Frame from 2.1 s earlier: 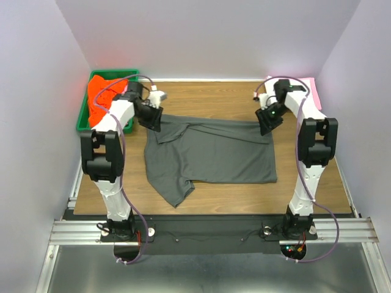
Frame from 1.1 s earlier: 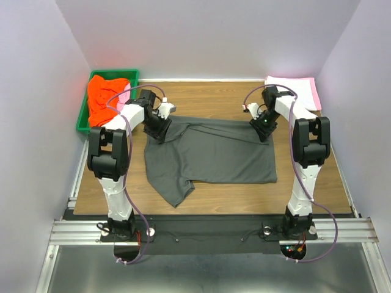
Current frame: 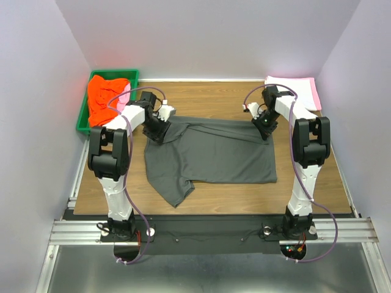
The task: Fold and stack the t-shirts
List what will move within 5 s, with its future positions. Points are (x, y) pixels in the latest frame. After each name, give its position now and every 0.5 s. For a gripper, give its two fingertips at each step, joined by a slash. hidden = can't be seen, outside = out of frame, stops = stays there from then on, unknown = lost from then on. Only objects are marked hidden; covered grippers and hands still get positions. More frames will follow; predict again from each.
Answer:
robot's left gripper: (156, 140)/(162, 144) (158, 143)/(164, 146) (159, 141)/(163, 144) (161, 139)/(161, 139) (149, 136)/(149, 136) (149, 142)/(150, 142) (166, 139)/(170, 143) (178, 145)/(179, 145) (157, 116)/(162, 118) (150, 118)/(156, 120) (150, 123)/(153, 124)
robot's right gripper: (264, 139)/(264, 139) (264, 138)/(264, 138) (264, 138)/(264, 138) (264, 138)/(264, 138) (265, 140)/(265, 140) (267, 141)/(267, 140) (265, 143)/(267, 141) (263, 141)/(264, 140) (265, 121)/(266, 120) (262, 129)/(266, 128) (267, 133)/(270, 132)

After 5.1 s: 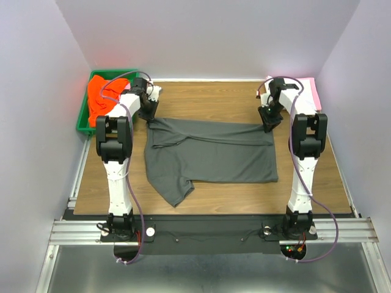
dark grey t-shirt: (206, 156) (211, 143) (211, 143) (211, 143) (211, 143) (211, 144) (210, 148) (210, 145) (212, 137) stops
robot's left gripper: (151, 121)/(153, 122) (151, 109)/(157, 111) (153, 130)/(158, 136) (162, 172)/(165, 179) (162, 168)/(164, 175) (164, 172)/(164, 172) (158, 178)/(158, 178) (154, 146)/(154, 146) (158, 131)/(158, 131) (158, 129)/(159, 129) (154, 125)/(159, 129)
robot's right gripper: (268, 132)/(270, 131) (262, 120)/(272, 116) (271, 134)/(277, 128) (277, 164)/(281, 157) (277, 166)/(280, 160) (279, 163)/(279, 161) (283, 164)/(283, 164) (281, 146)/(281, 146) (277, 137)/(277, 137) (275, 134)/(277, 132) (277, 139)/(283, 136)

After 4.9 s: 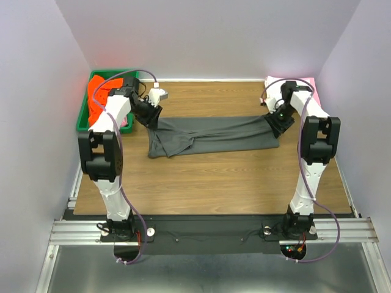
robot's left gripper: (153, 124)/(158, 128) (159, 153)/(165, 155) (164, 157)/(170, 158) (170, 156)/(171, 156) (173, 132)/(173, 132) (164, 113)/(173, 114) (151, 140)/(161, 142) (149, 158)/(149, 158) (141, 151)/(149, 157) (146, 158)/(152, 163) (144, 158)/(144, 158)
robot's right gripper: (276, 137)/(282, 133) (270, 147)/(275, 147) (271, 150)/(274, 150) (272, 150)/(275, 150) (273, 150)/(276, 150) (275, 149)/(278, 149) (276, 147)/(281, 146) (280, 153)/(280, 153) stops

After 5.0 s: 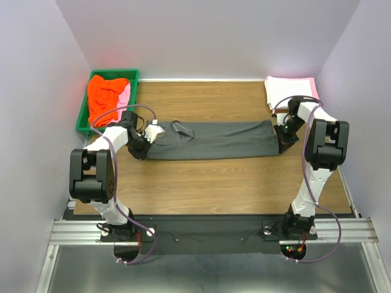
dark grey t-shirt: (211, 140) (213, 143) (213, 144) (213, 144) (213, 144) (213, 144) (213, 144) (213, 144) (213, 145) (213, 147) (216, 150)
robot's left gripper: (144, 158)/(144, 158) (134, 161)/(137, 167) (145, 130)/(150, 134) (170, 120)/(174, 123) (172, 123)/(176, 125) (174, 124)/(174, 124) (168, 130)/(168, 130) (164, 146)/(167, 148) (176, 137)/(178, 138) (173, 144)/(174, 144) (179, 113)/(181, 115)
robot's right gripper: (280, 153)/(280, 153) (282, 154)/(282, 154) (279, 144)/(283, 143) (276, 142)/(278, 142) (275, 144)/(278, 144) (276, 144)/(278, 144) (276, 147)/(278, 147) (275, 141)/(278, 141) (264, 131)/(266, 131) (265, 151)/(266, 151) (255, 154)/(257, 153)

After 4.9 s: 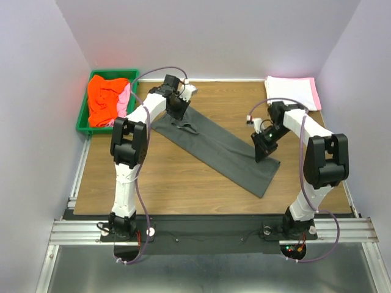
dark grey t-shirt: (216, 150) (219, 150) (224, 151) (218, 144) (216, 142) (215, 147) (212, 150) (210, 149) (209, 141) (210, 134) (210, 132)
robot's left gripper: (180, 117)/(182, 119) (176, 125)/(178, 126) (175, 132)/(176, 132) (183, 106)/(185, 107) (186, 110)/(188, 111) (192, 136)/(194, 137) (191, 128)/(193, 129) (191, 129)/(193, 130) (189, 117)/(191, 118) (186, 111)/(188, 112) (184, 108)/(187, 110)
robot's right gripper: (256, 162)/(258, 161) (256, 155)/(257, 155) (262, 169)/(264, 168) (231, 180)/(234, 177) (221, 145)/(223, 143) (223, 160)/(225, 159) (213, 162)/(216, 161) (217, 130)/(219, 129) (218, 120)/(221, 119) (218, 113)/(220, 112) (214, 116)/(221, 114)

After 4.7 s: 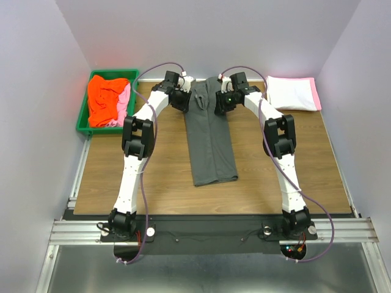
robot's left gripper: (185, 109)/(188, 110) (182, 103)/(185, 105) (177, 110)/(180, 112) (173, 124)/(176, 126) (181, 153)/(182, 158) (194, 175)/(192, 185) (194, 177)/(193, 186) (197, 178)/(194, 187) (195, 183)/(193, 189) (196, 184)/(196, 184) (195, 190)/(195, 190)
robot's right gripper: (217, 113)/(220, 112) (215, 115)/(222, 113) (227, 155)/(230, 155) (226, 174)/(229, 174) (229, 166)/(232, 161) (232, 186)/(232, 174) (229, 186)/(228, 176) (231, 189)/(229, 178) (228, 183)/(228, 180) (229, 180)/(229, 180) (229, 189)/(229, 189)

